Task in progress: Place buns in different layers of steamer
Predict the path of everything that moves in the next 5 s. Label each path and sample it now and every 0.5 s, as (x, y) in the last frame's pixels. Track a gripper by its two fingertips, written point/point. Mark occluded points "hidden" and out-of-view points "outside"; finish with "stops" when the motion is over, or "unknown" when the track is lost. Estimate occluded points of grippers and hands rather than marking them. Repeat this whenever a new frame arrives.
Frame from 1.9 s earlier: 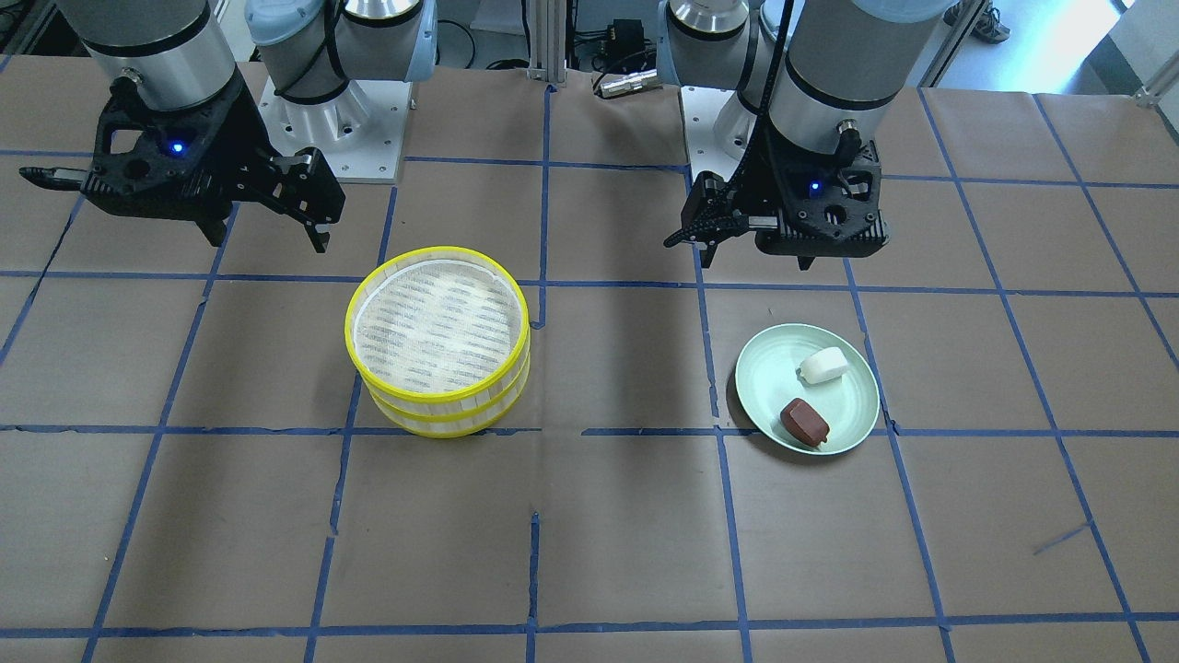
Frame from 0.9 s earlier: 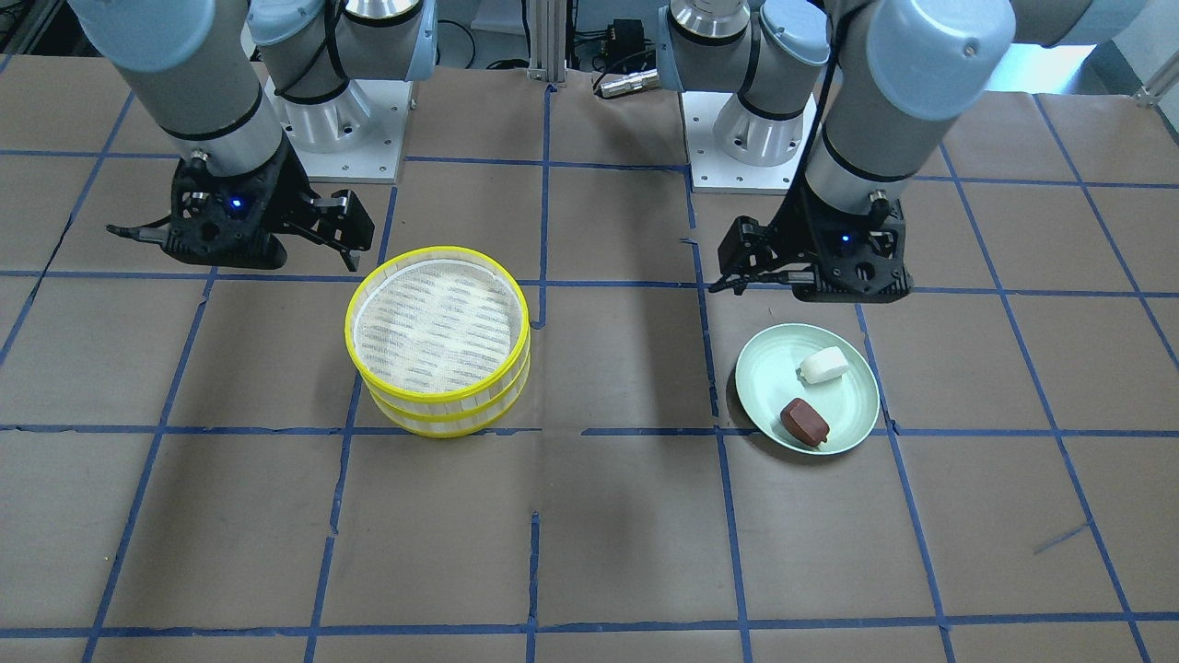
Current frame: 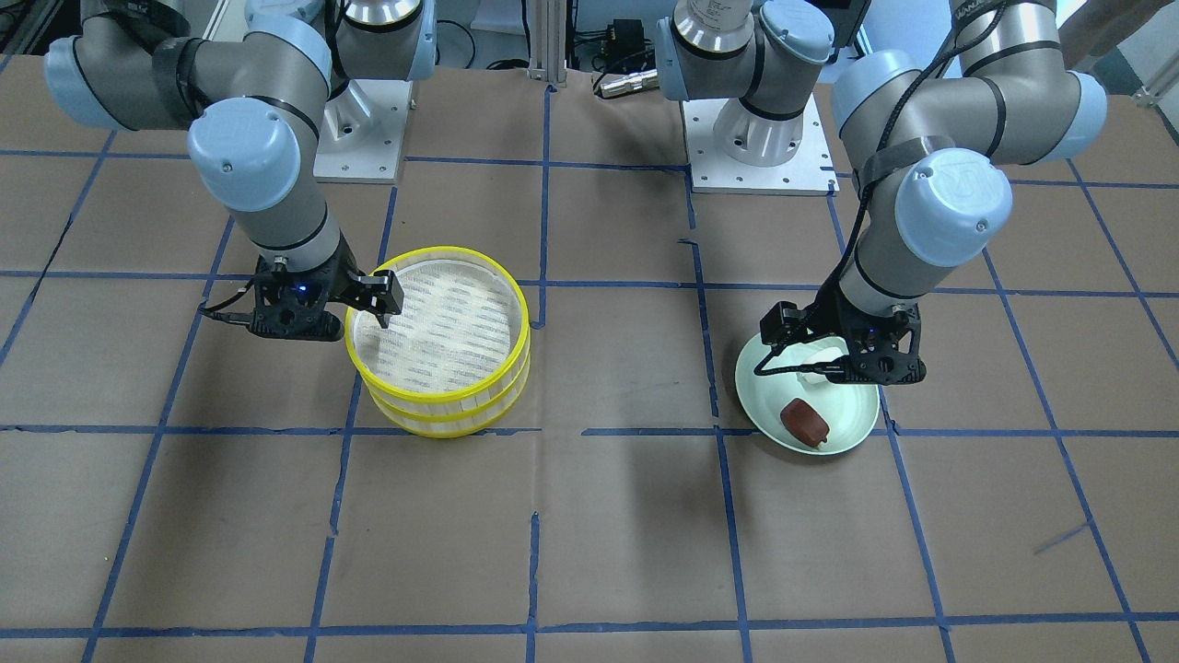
yellow-rimmed steamer layer: (438, 333) (437, 333) (435, 332) (407, 325) (368, 315) (343, 304) (315, 292) (270, 273) (252, 263) (260, 263) (282, 269)
white bun: (822, 365) (822, 365) (822, 365) (822, 365) (822, 365) hidden hidden (591, 343) (551, 349) (474, 362) (410, 374)
robot's left gripper: (845, 348)/(775, 347) (855, 351)/(786, 351) (863, 355)/(797, 352) (860, 360)/(798, 351) (855, 363)/(800, 350) (844, 368)/(806, 359) (828, 359)/(823, 358) (694, 342)/(689, 341) (518, 322)/(512, 322) (474, 343)/(457, 341) (547, 360)/(478, 358)
robot's right gripper: (384, 318)/(318, 315) (372, 326)/(339, 325) (354, 324)/(348, 324) (328, 314)/(322, 314) (278, 303)/(270, 303) (251, 294)/(243, 294) (213, 279)/(205, 279) (166, 253)/(158, 252) (146, 243)/(137, 242) (153, 243)/(145, 242) (183, 247)/(175, 247)

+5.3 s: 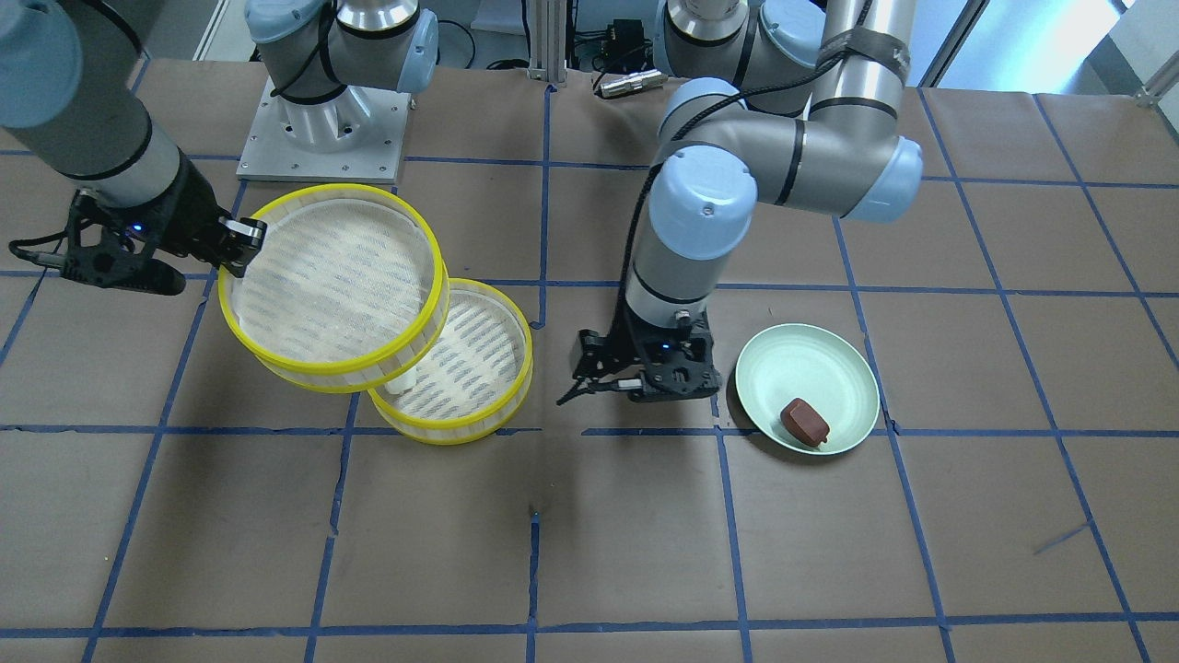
yellow-rimmed steamer layer: (333, 287) (380, 305) (416, 319) (420, 320) (425, 324) (430, 330) (436, 337) stops
brown bun: (803, 422) (806, 425) (811, 428) (819, 431) (832, 434) (836, 435) (840, 436) (844, 436) (844, 436) (843, 435) (838, 413)
robot's left gripper: (655, 379)/(585, 384) (800, 404)/(737, 420) (836, 399)/(784, 420) (816, 406)/(792, 416) (823, 415)/(816, 418) stops
robot's right gripper: (238, 267)/(231, 266) (307, 295)/(300, 294) (333, 298)/(327, 297) (340, 297)/(334, 296) (343, 303)/(337, 303) (352, 319)/(346, 319) stops

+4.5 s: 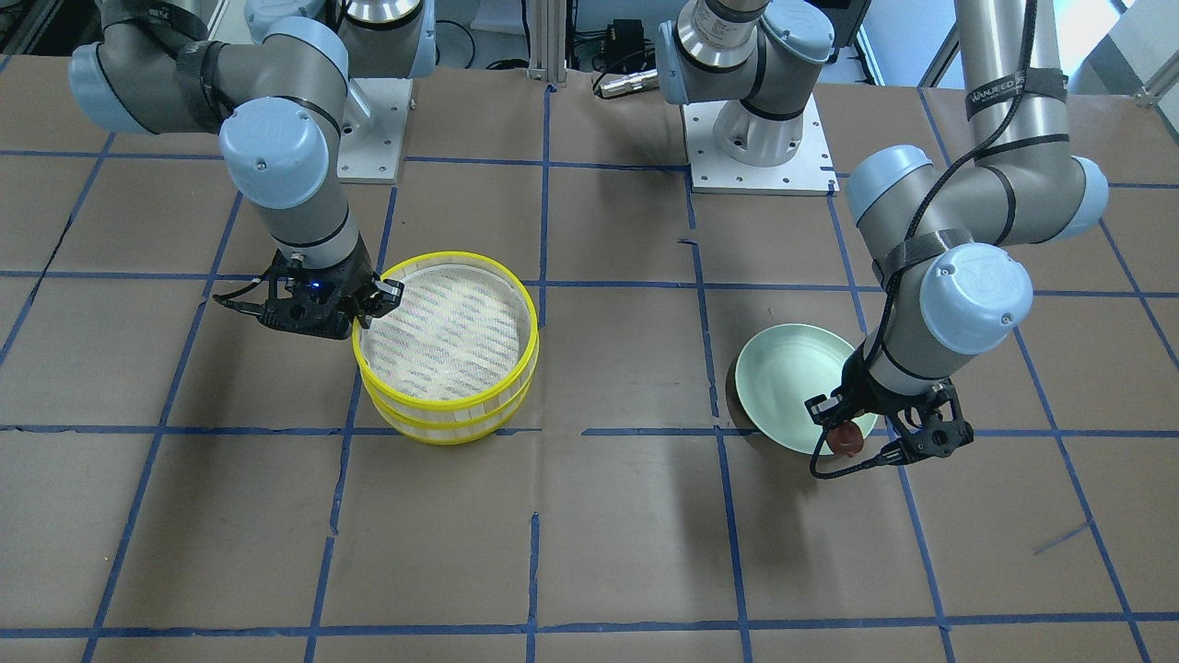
brown bun: (844, 436) (838, 415) (833, 393) (831, 378) (831, 366) (824, 354) (761, 343) (695, 333) (604, 333) (512, 332) (463, 334)
robot's left gripper: (835, 418)/(830, 420) (832, 419)/(826, 421) (821, 392)/(815, 394) (828, 343)/(821, 344) (826, 338)/(819, 338) (827, 338)/(820, 339) (822, 339)/(815, 340) (679, 313)/(672, 313) (501, 295)/(494, 294) (488, 306)/(445, 304) (558, 292)/(478, 296)
robot's right gripper: (366, 320)/(360, 319) (359, 323)/(353, 322) (362, 321)/(356, 320) (362, 321)/(356, 320) (357, 320)/(351, 320) (353, 321)/(346, 321) (364, 324)/(340, 323) (341, 317)/(262, 314) (274, 285)/(184, 280) (271, 254)/(178, 249) (277, 244)/(184, 239)

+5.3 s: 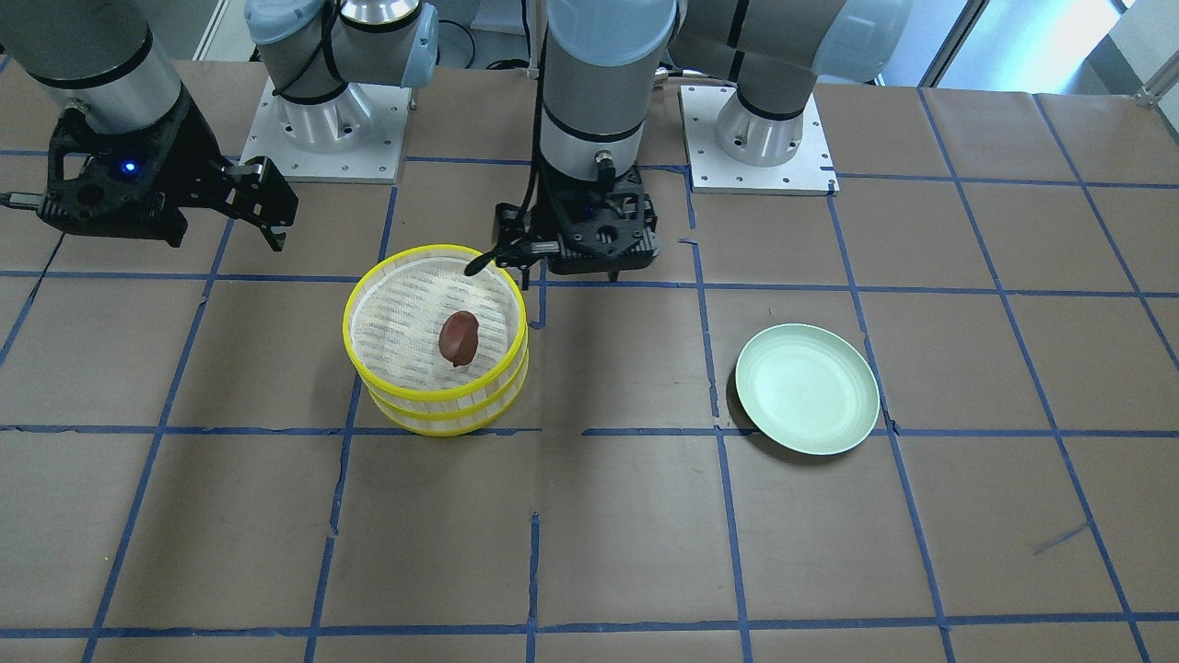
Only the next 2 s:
robot's left gripper: (608, 276)/(527, 283) (766, 246)/(680, 247) (826, 250)/(739, 247) stops

